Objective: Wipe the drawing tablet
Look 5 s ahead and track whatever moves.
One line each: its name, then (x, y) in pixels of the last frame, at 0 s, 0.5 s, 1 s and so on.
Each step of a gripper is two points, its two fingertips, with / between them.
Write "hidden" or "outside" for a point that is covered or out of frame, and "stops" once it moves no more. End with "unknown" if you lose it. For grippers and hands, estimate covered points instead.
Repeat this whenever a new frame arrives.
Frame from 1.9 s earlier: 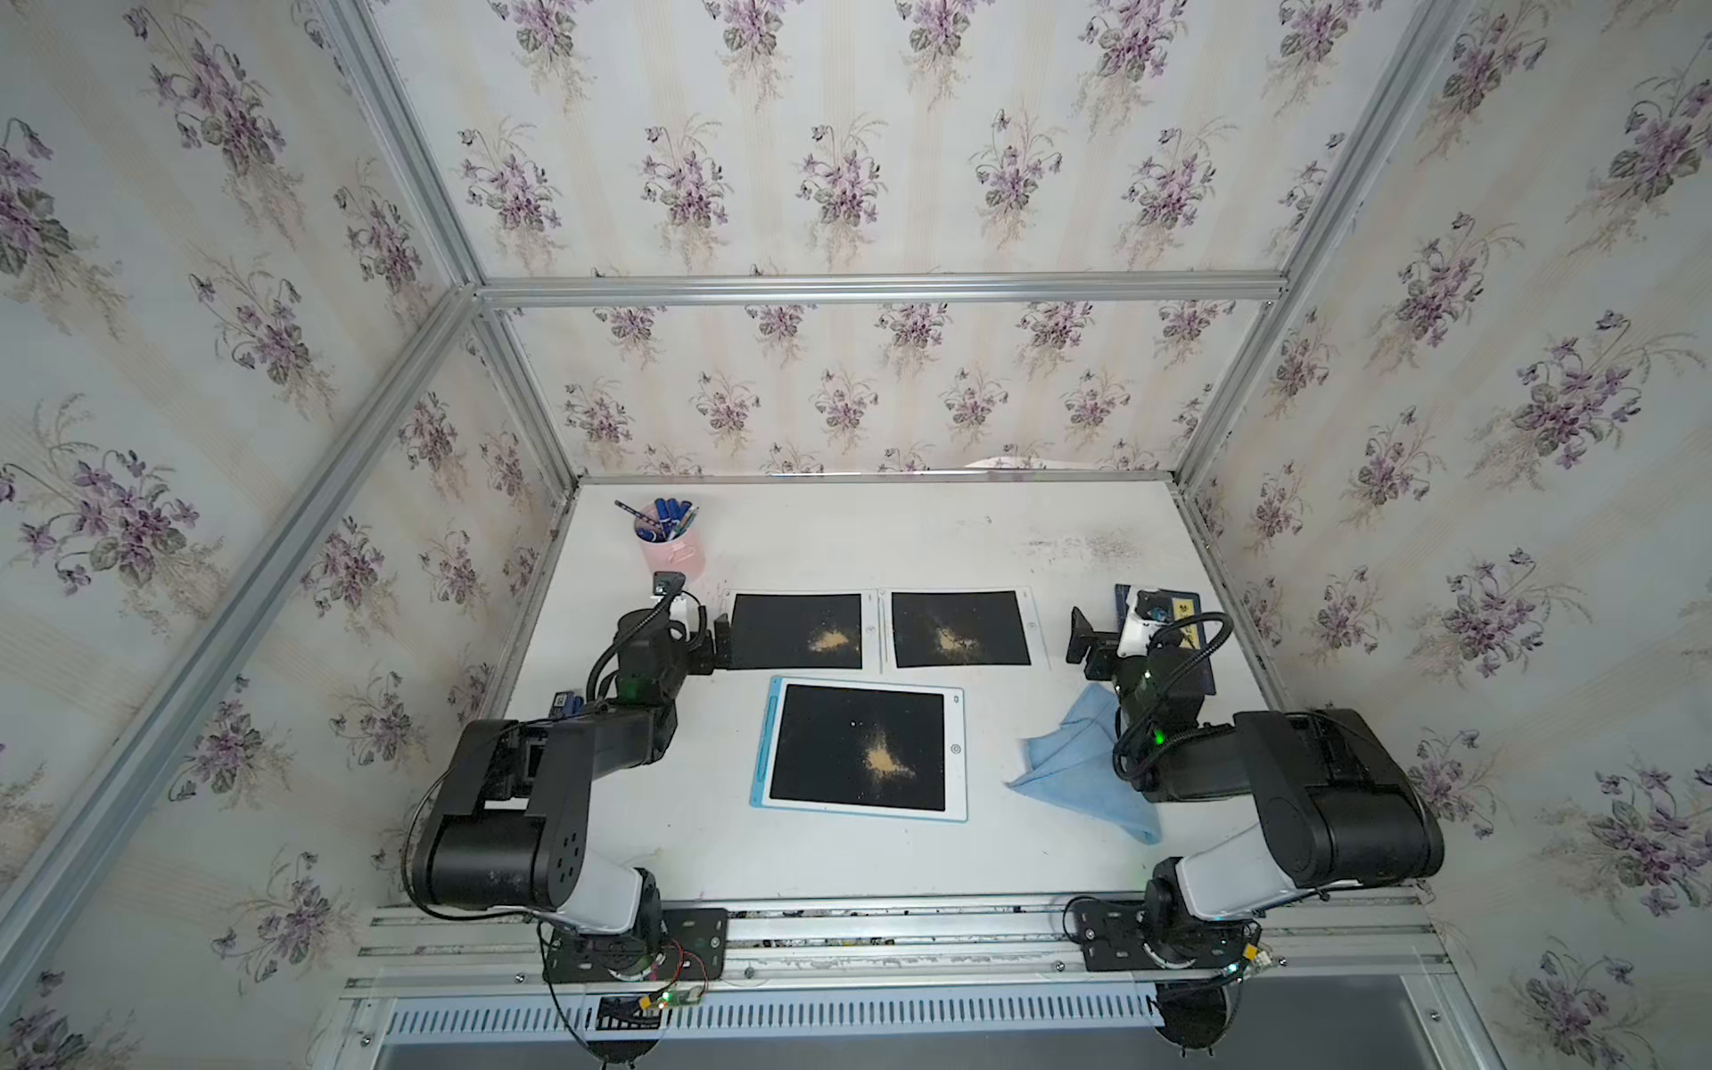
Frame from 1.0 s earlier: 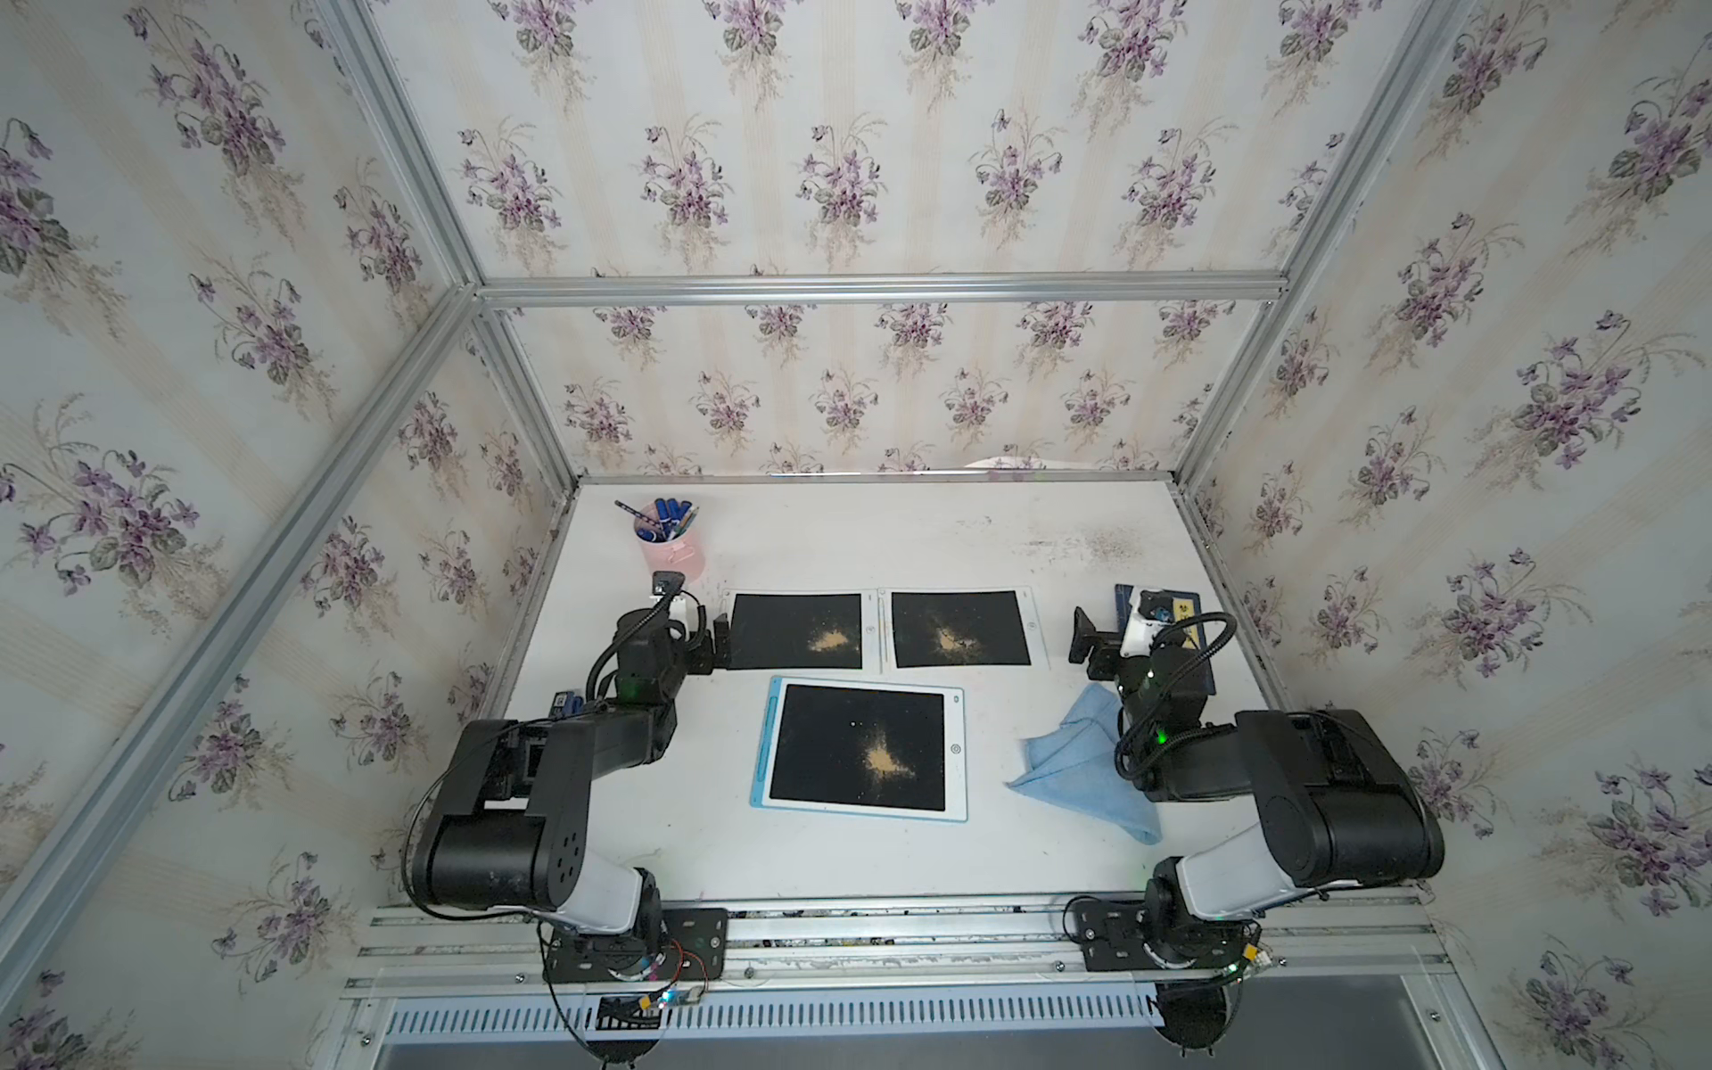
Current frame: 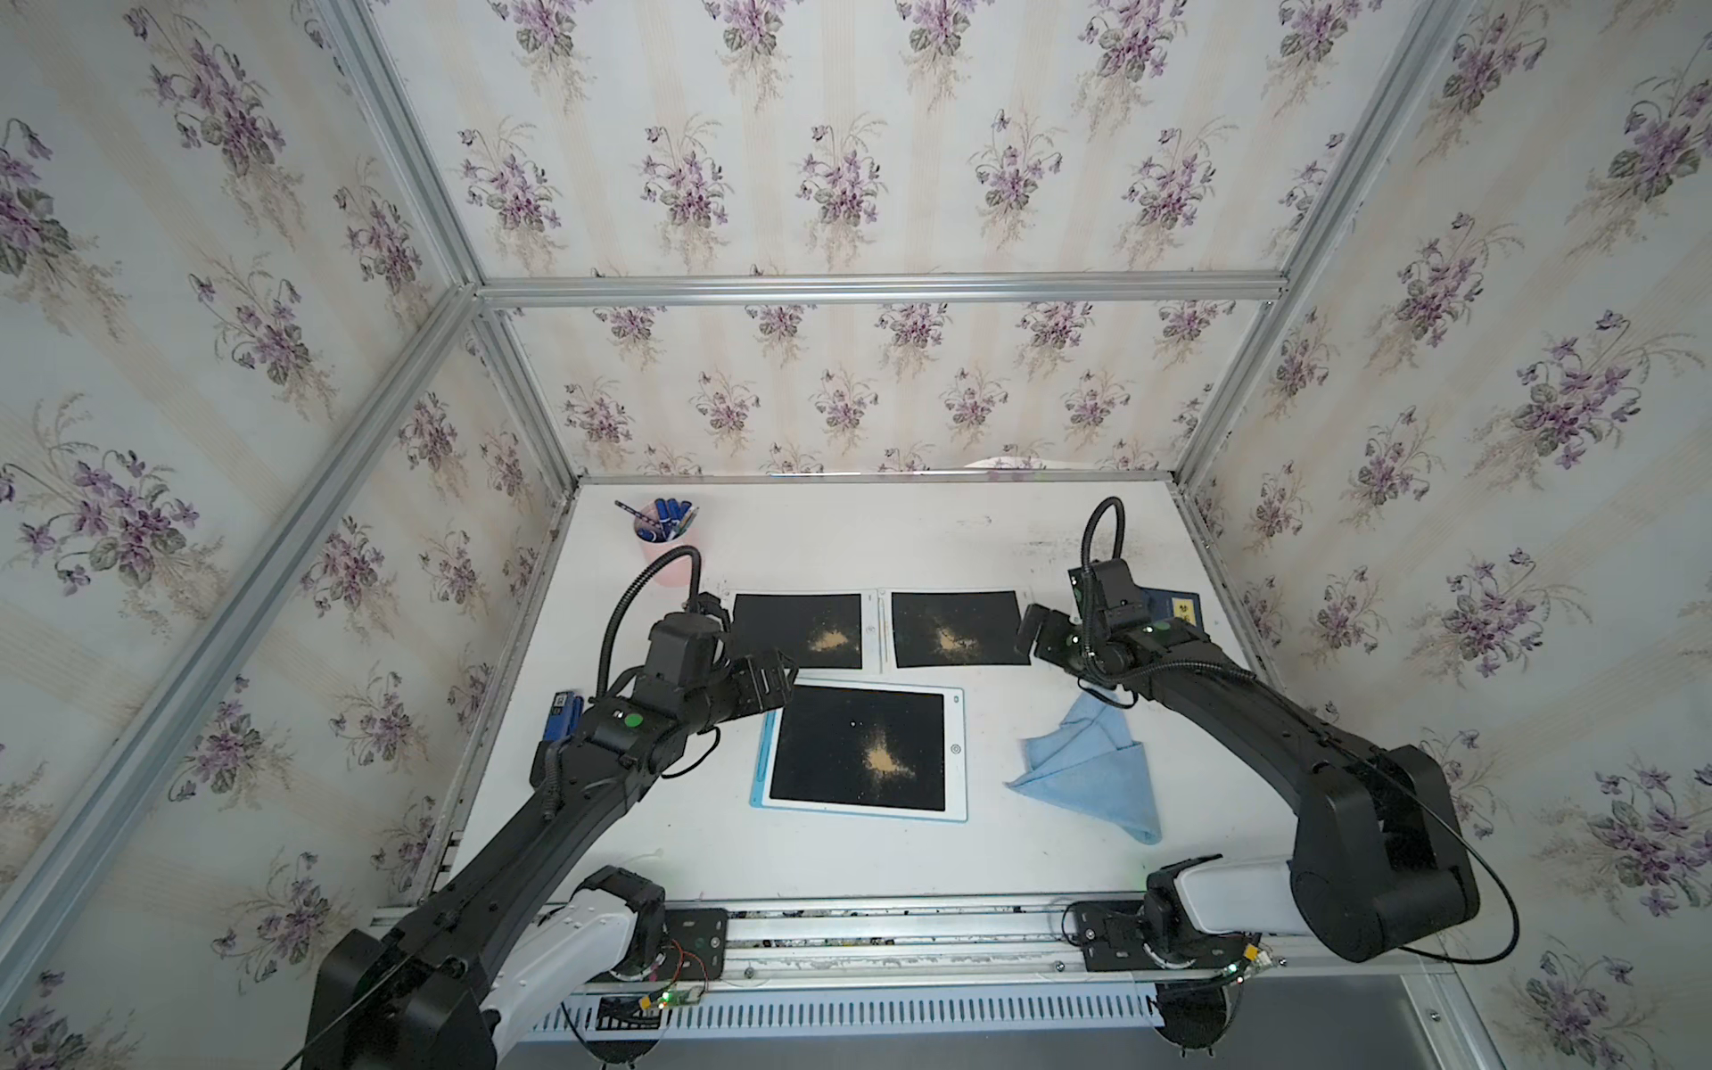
blue-edged drawing tablet: (861, 746) (861, 746) (861, 746) (861, 746) (861, 746) (868, 746) (897, 746) stops
light blue cloth: (1089, 765) (1089, 765) (1091, 768) (1089, 752) (1055, 691) (1000, 647) (976, 671) (974, 687) (902, 717) (869, 709) (874, 716)
robot's left gripper: (735, 680)/(795, 665) (743, 708)/(802, 693) (749, 712)/(808, 698) (750, 717)/(809, 704) (745, 717)/(806, 704) (752, 748)/(814, 736) (798, 760)/(861, 755) (775, 757)/(833, 758) (787, 755)/(818, 758) stops
robot's right gripper: (1017, 630)/(1074, 654) (1047, 689)/(1108, 725) (1057, 753)/(1119, 793) (1074, 767)/(1107, 787) (1065, 688)/(1068, 689) (1007, 663)/(1010, 664) (983, 691)/(985, 691) (974, 708)/(976, 709) (896, 736)/(897, 736) (856, 727)/(858, 727) (878, 739)/(881, 739)

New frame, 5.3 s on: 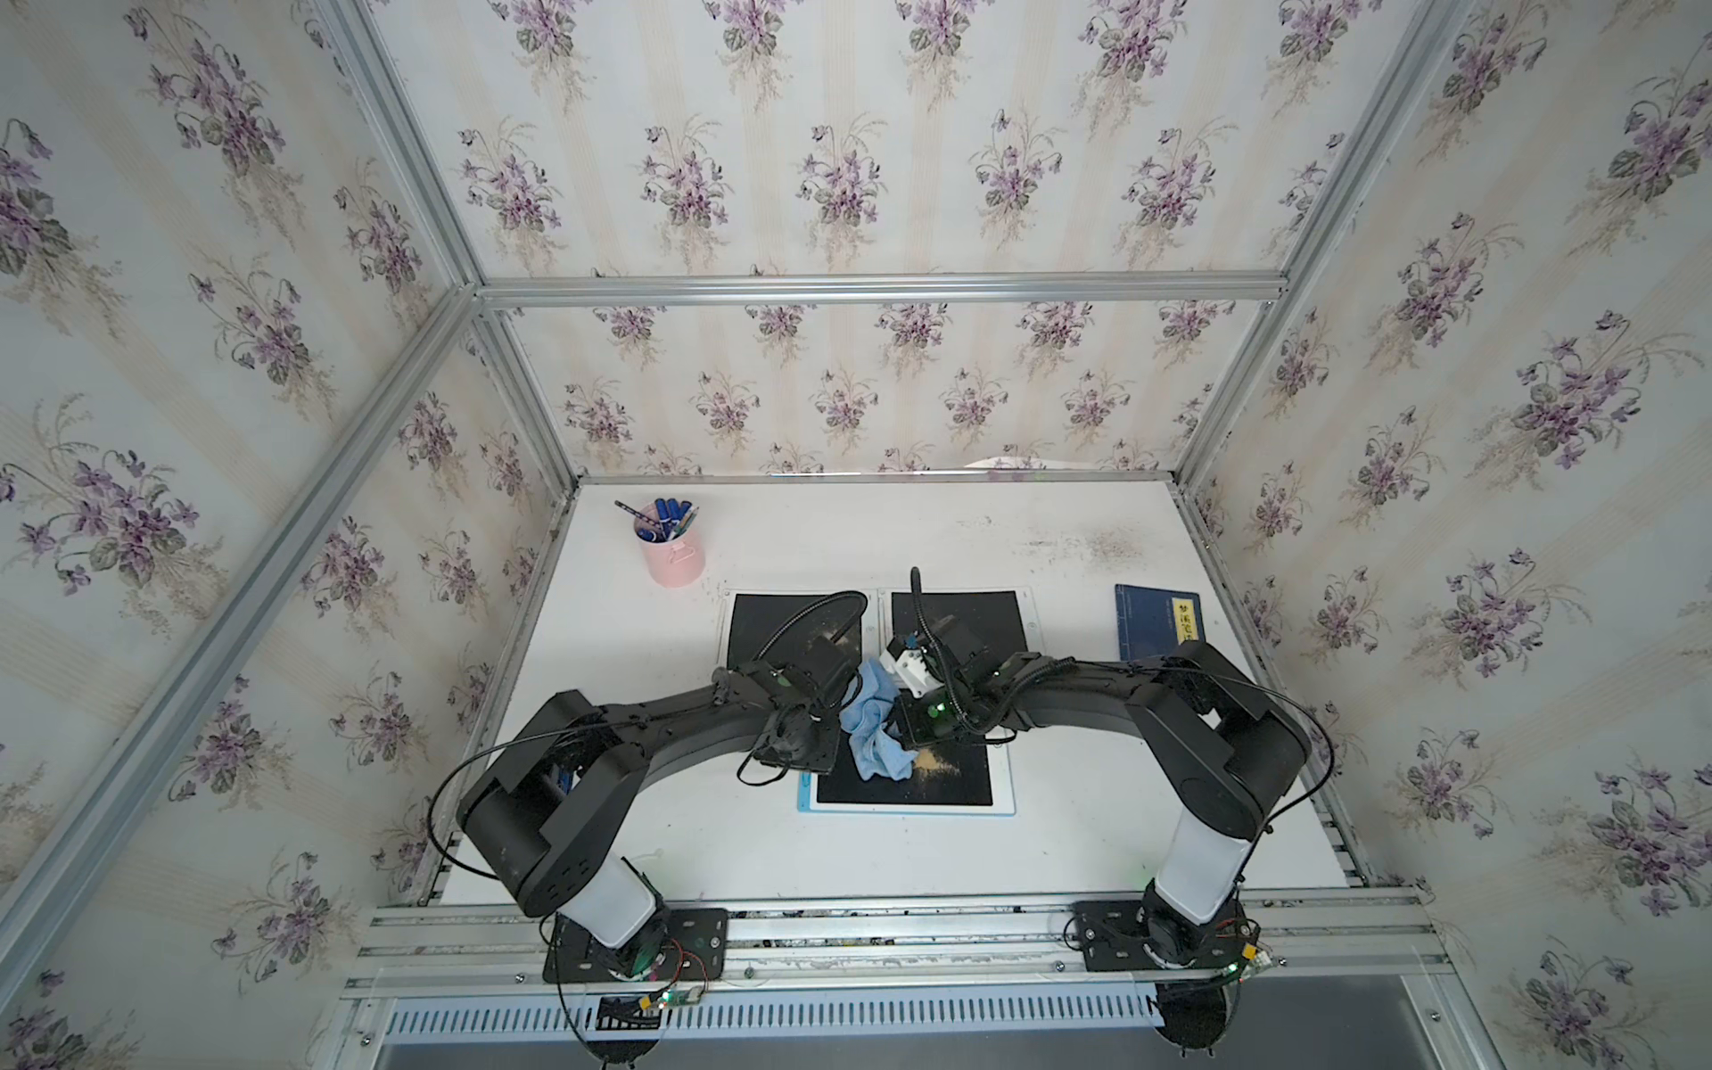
light blue cloth: (877, 720) (883, 733) (909, 741) (951, 739) (1023, 727) (1059, 702) (1044, 670) (1034, 690) (1079, 685) (1061, 663) (996, 704)
robot's right gripper: (885, 743)/(887, 743) (891, 763)/(894, 762) (914, 770)/(917, 770) (955, 767)/(958, 768) (1036, 733)/(1039, 735) (1108, 701)/(1112, 703) (1086, 679)/(1090, 680) (984, 721)/(988, 721) (1093, 680)/(1097, 682) (1124, 677)/(1128, 679) (1001, 711)/(1004, 711)

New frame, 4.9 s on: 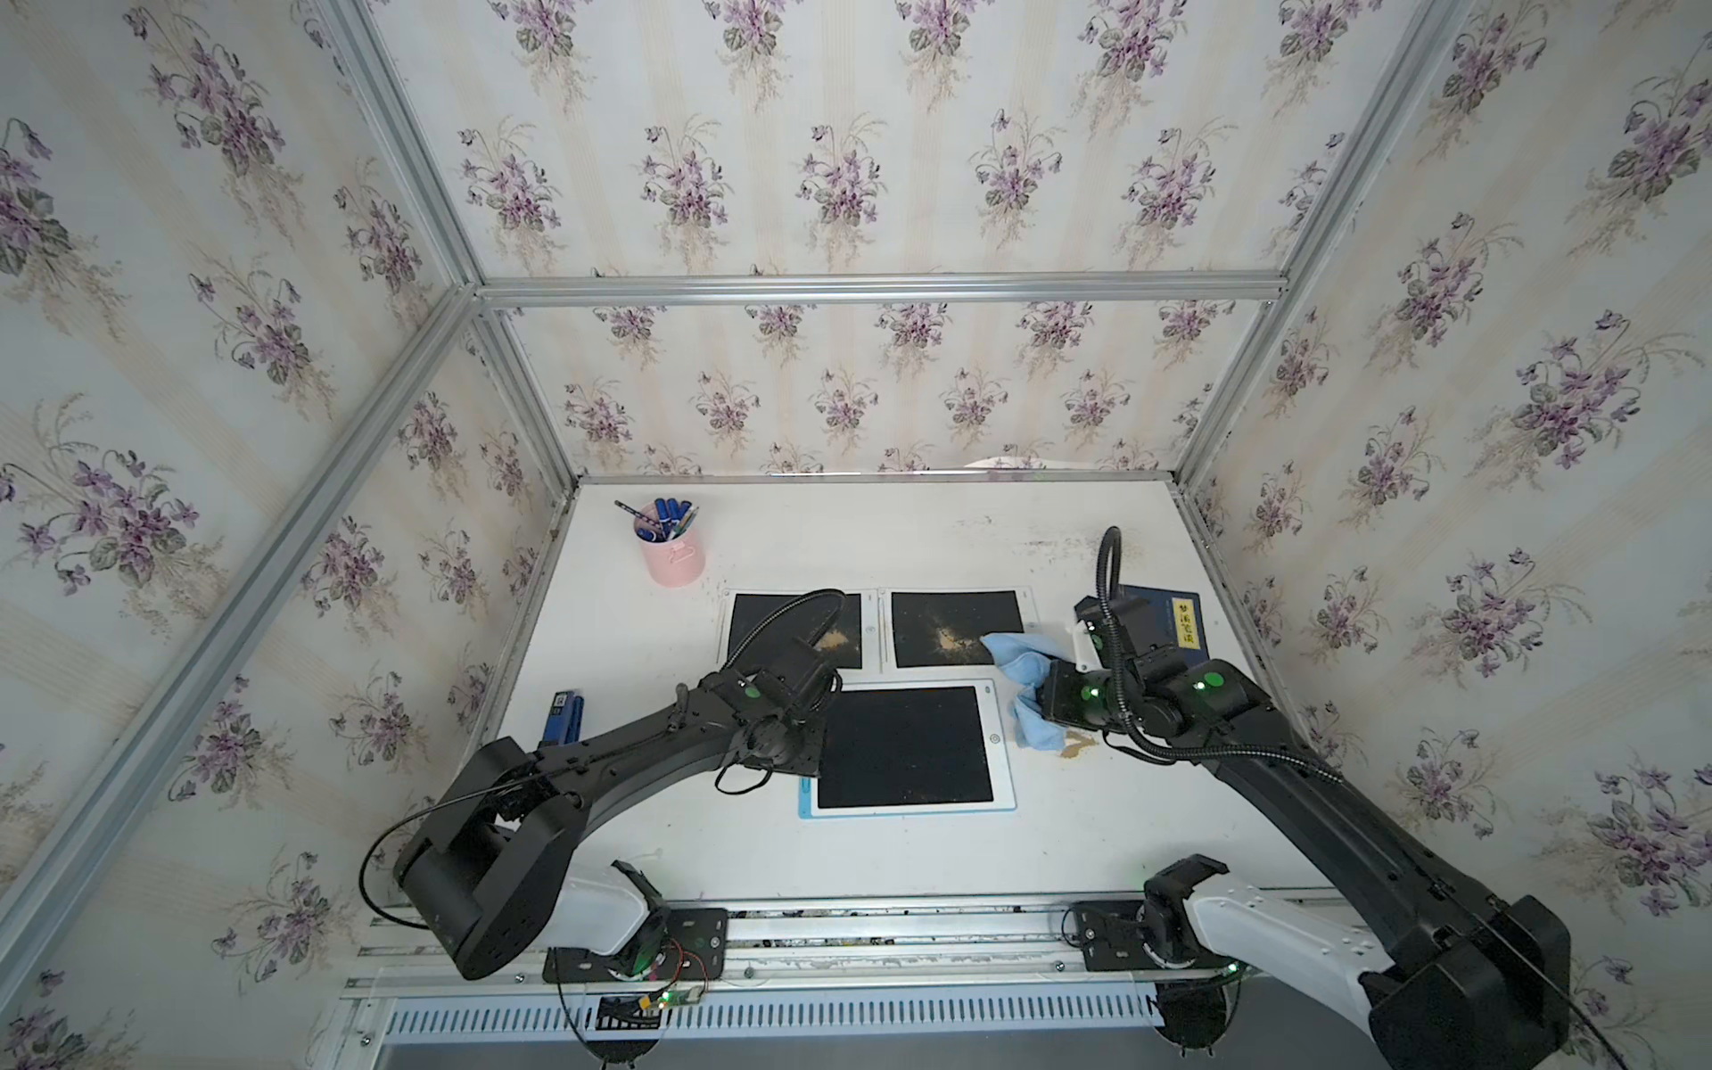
light blue cloth: (1030, 685) (919, 746) (903, 766) (980, 752) (916, 729) (1018, 699) (1013, 716) (968, 744) (1046, 730) (989, 730) (928, 762)
robot's left gripper: (781, 753)/(819, 758) (778, 759)/(817, 764) (779, 763)/(817, 768) (782, 759)/(820, 765) (782, 756)/(820, 762) (780, 759)/(819, 765) (781, 755)/(820, 760) (780, 754)/(819, 759) (782, 755)/(821, 760) (778, 740)/(819, 743) (748, 727)/(791, 723)
robot's right gripper: (1039, 696)/(1043, 697) (939, 754)/(943, 754) (901, 777)/(905, 777) (1034, 758)/(1038, 760) (947, 732)/(951, 733) (1022, 730)/(1026, 731) (960, 722)/(963, 723) (992, 763)/(995, 765) (1051, 740)/(1055, 742) (1011, 717)/(1015, 718) (906, 745)/(959, 738)

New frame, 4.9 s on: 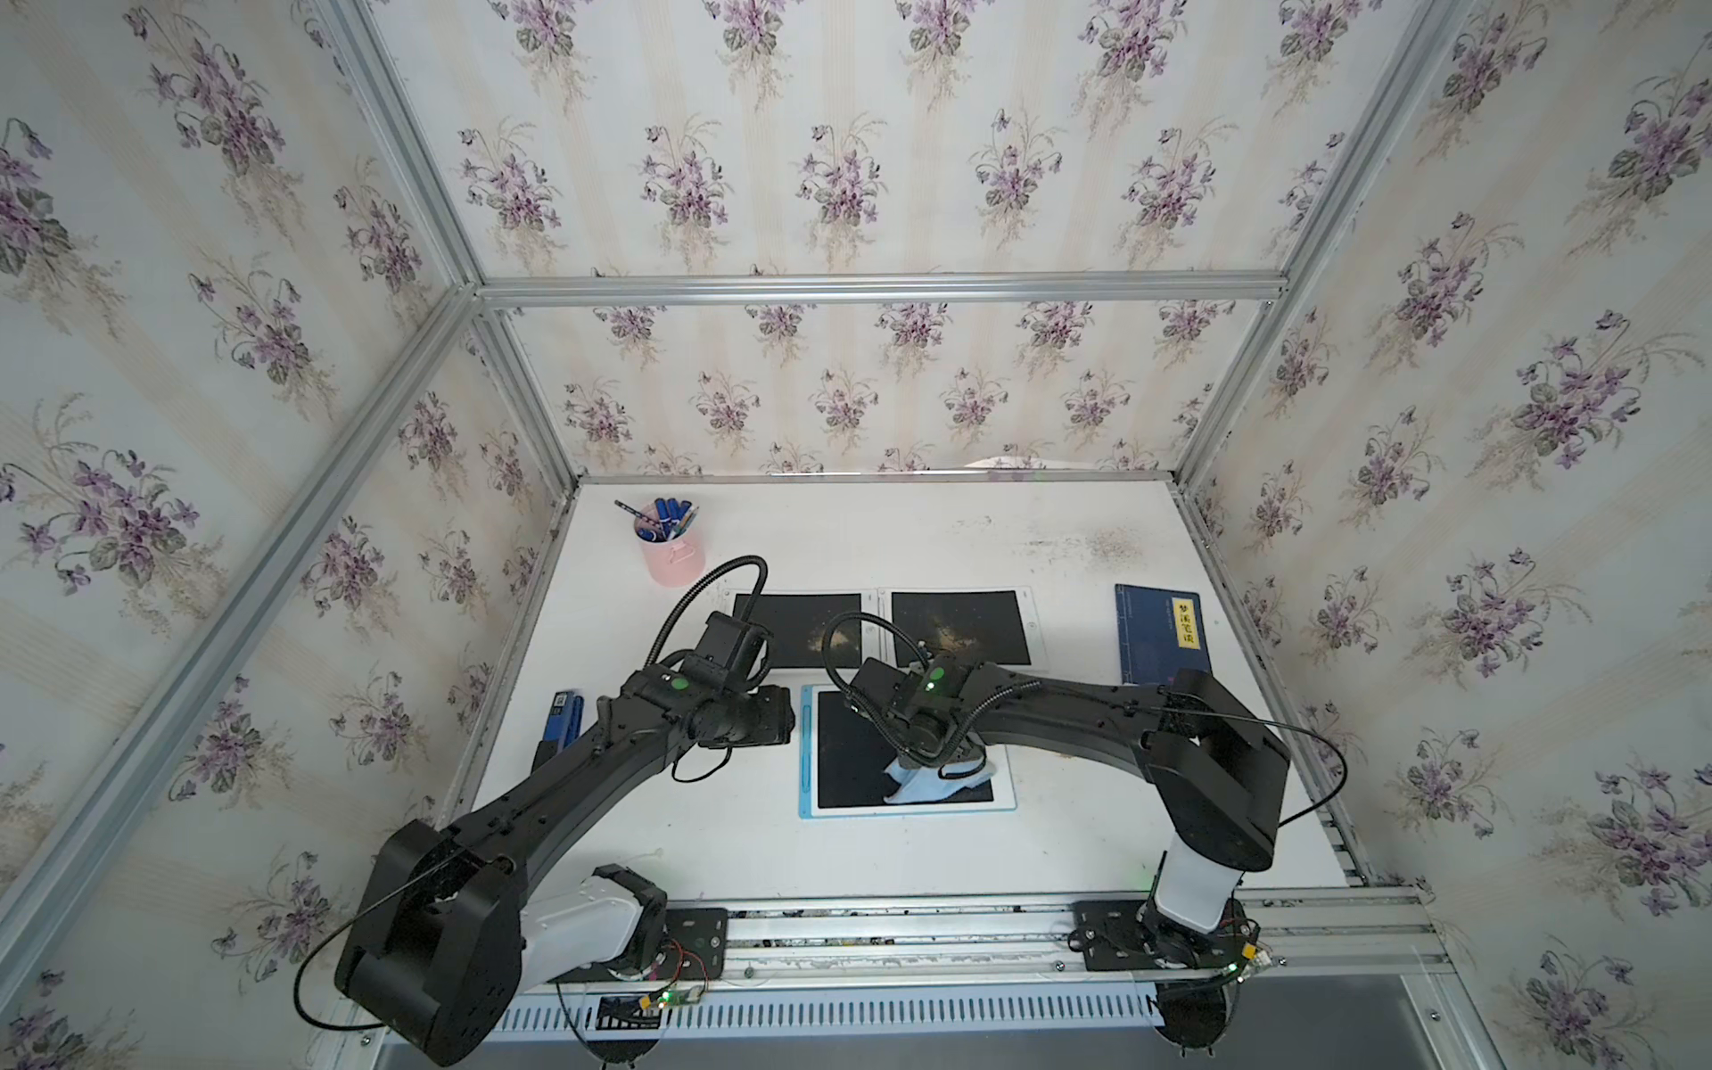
light blue cloth: (931, 762) (909, 757) (907, 757) (905, 754) (902, 760) (899, 778) (942, 768) (1033, 781) (1094, 693) (1140, 720) (1178, 741)
robot's left gripper: (751, 726)/(793, 722) (752, 733)/(794, 729) (754, 743)/(796, 739) (769, 758)/(811, 758) (770, 756)/(813, 759) (770, 761)/(812, 763) (771, 760)/(813, 762) (771, 760)/(813, 762) (769, 755)/(813, 757) (761, 713)/(826, 711) (754, 715)/(818, 707)
robot's right gripper: (922, 742)/(957, 737) (903, 732)/(970, 729) (900, 764)/(961, 760) (932, 762)/(947, 760) (909, 746)/(912, 745) (929, 797)/(932, 797) (972, 798)/(975, 798) (1059, 807)/(1062, 808) (1124, 703)/(1128, 706) (1203, 721)/(1205, 724) (1175, 700)/(1214, 759)

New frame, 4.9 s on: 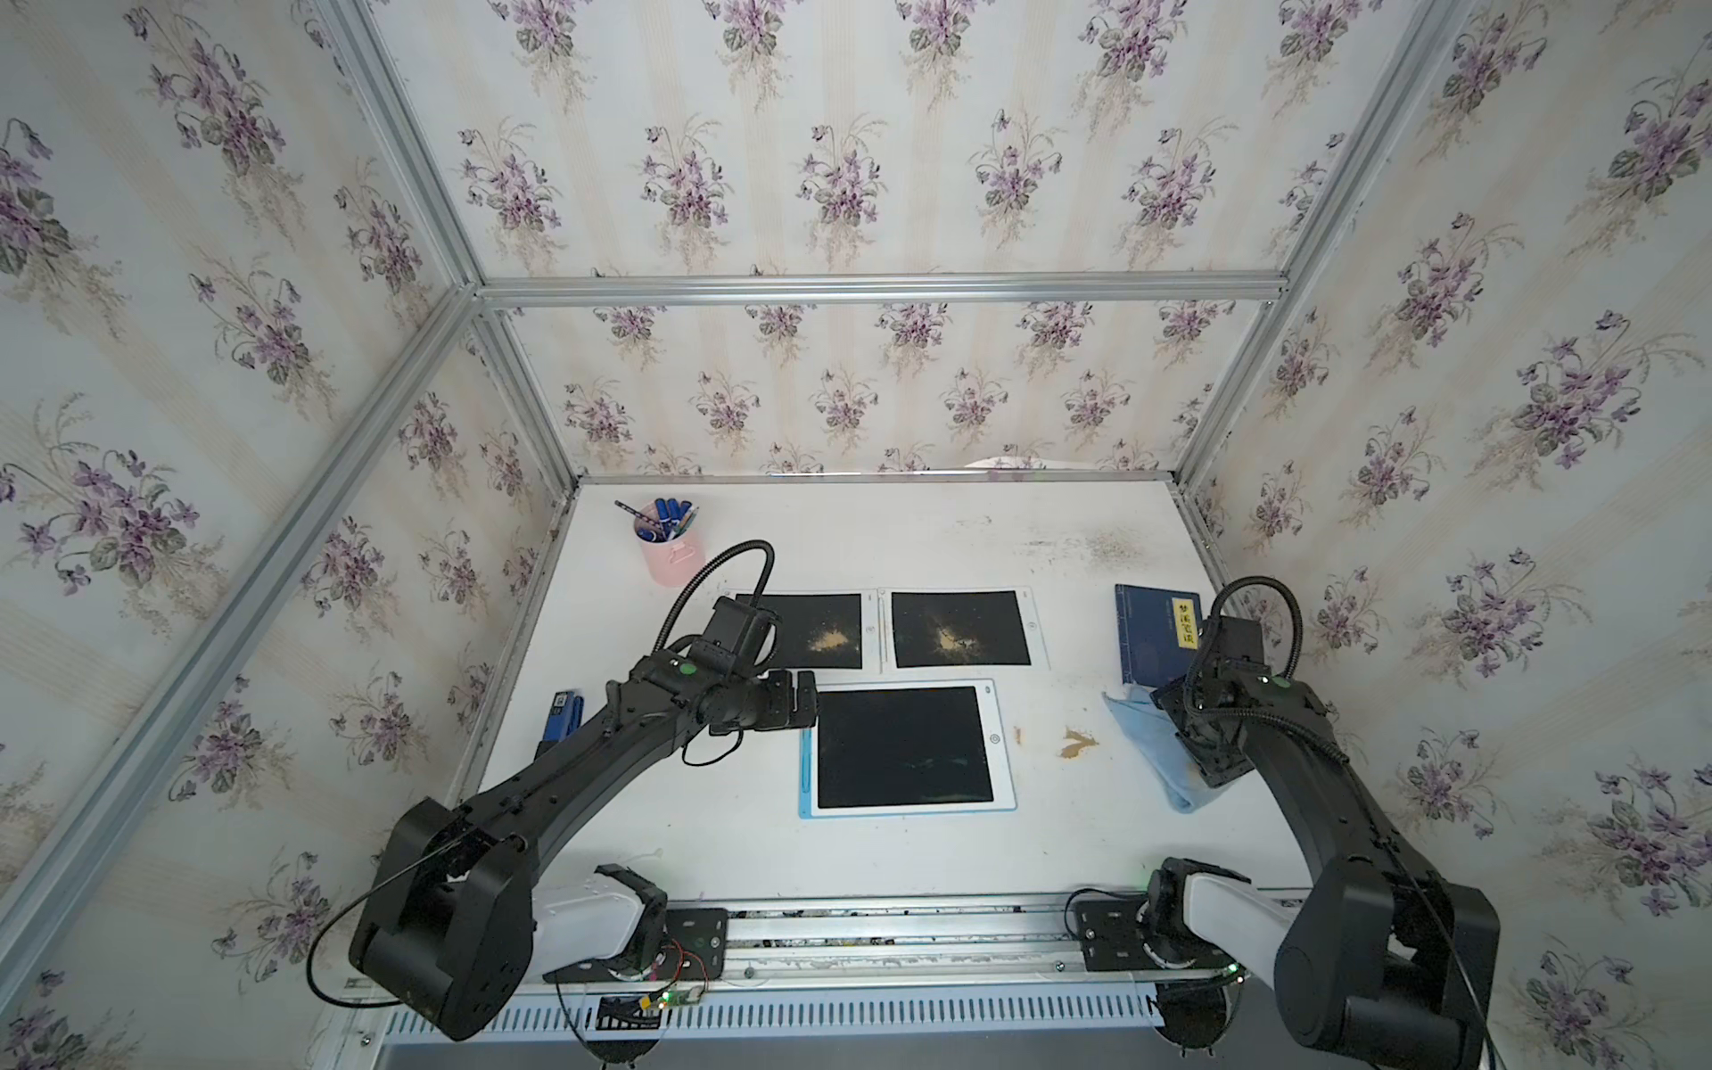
blue-edged drawing tablet: (907, 749) (907, 749) (907, 749) (907, 749) (893, 749) (888, 749) (876, 756) (869, 760) (877, 758) stops
robot's left gripper: (755, 713)/(818, 706) (763, 722)/(823, 710) (771, 757)/(823, 741) (785, 760)/(827, 743) (788, 759)/(822, 739) (786, 762)/(814, 740) (788, 744)/(804, 721) (753, 768)/(786, 742) (774, 776)/(805, 750) stops
robot's right gripper: (1174, 708)/(1210, 763) (1091, 665)/(1141, 715) (987, 701)/(1020, 711) (973, 718)/(1005, 725) (962, 722)/(989, 728) (959, 718)/(981, 725) (954, 727)/(975, 735) (956, 729)/(976, 737) (963, 733)/(983, 741) (970, 735)/(987, 744) (975, 743)/(990, 757)

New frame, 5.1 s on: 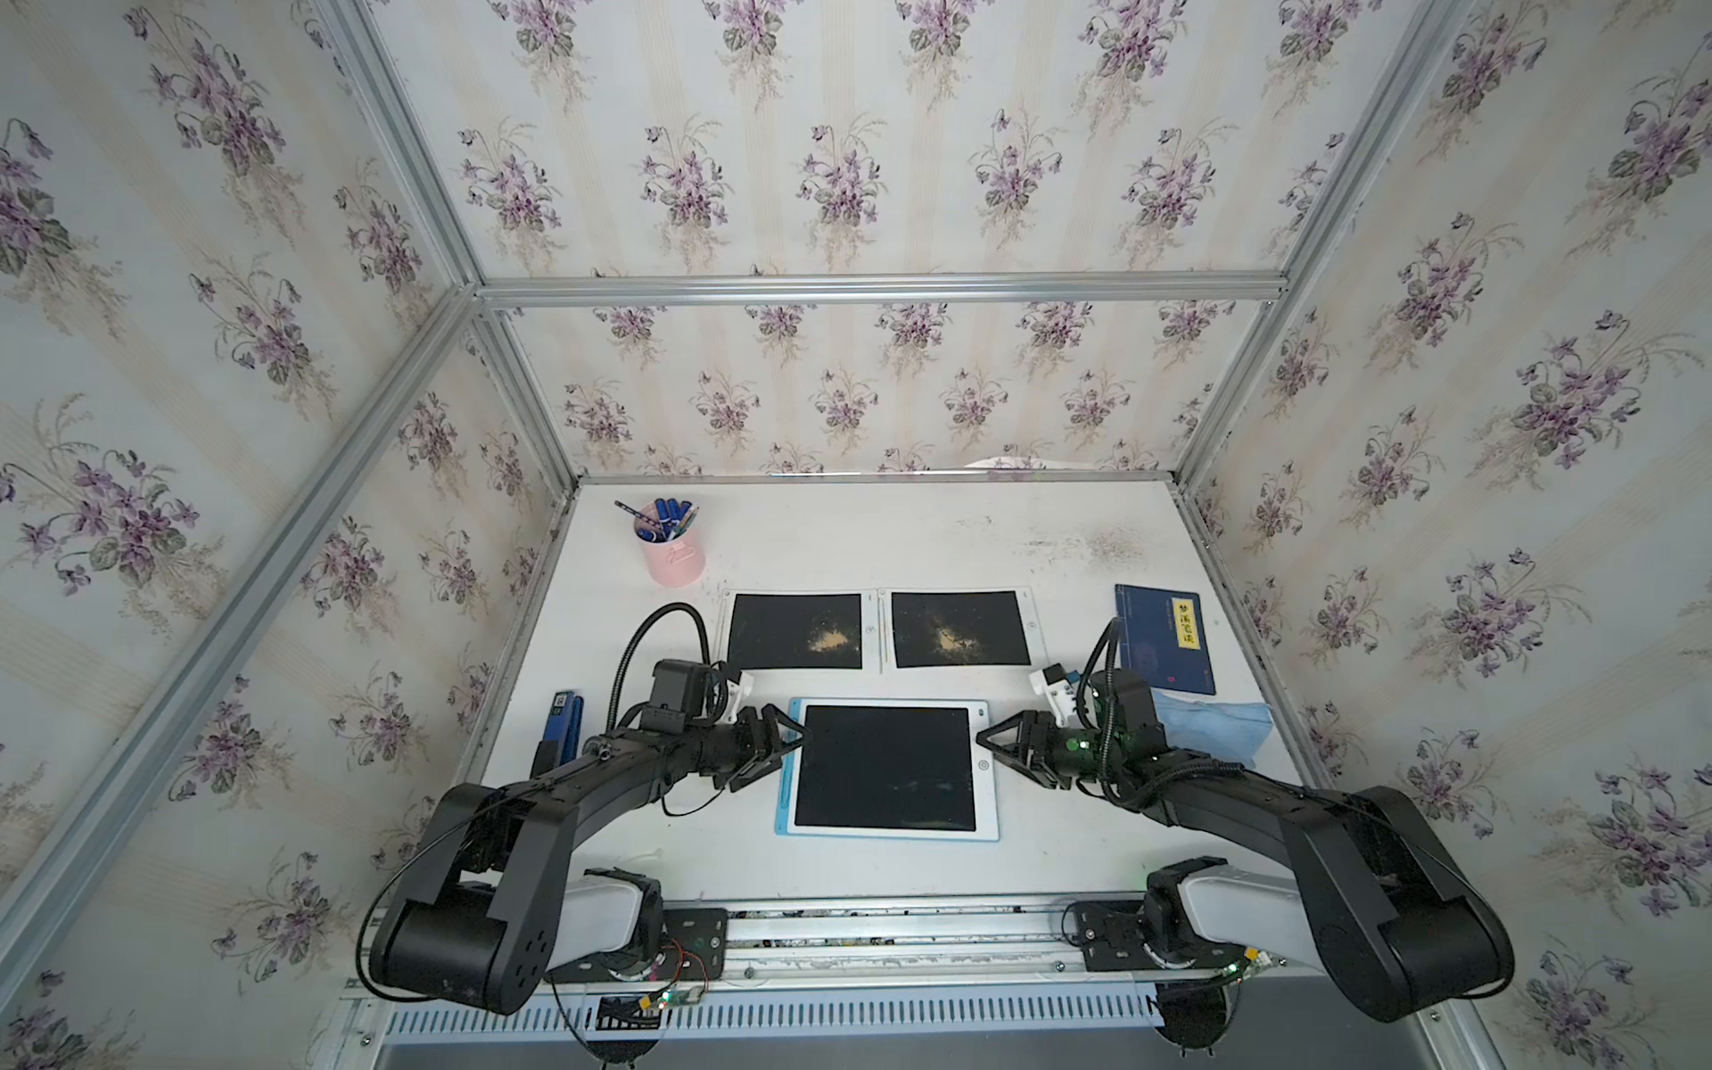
blue-edged drawing tablet: (885, 768) (888, 754) (888, 750) (888, 749) (886, 747) (884, 744) (879, 734) (874, 727) stops
robot's right gripper: (975, 739)/(990, 754) (980, 710)/(988, 724) (987, 716)/(987, 716) (986, 714)/(987, 720) (985, 712)/(985, 715) (989, 692)/(985, 714) (969, 680)/(967, 700) (963, 670)/(959, 688) (954, 650)/(953, 673) (944, 638)/(941, 665) (902, 715)/(907, 755)

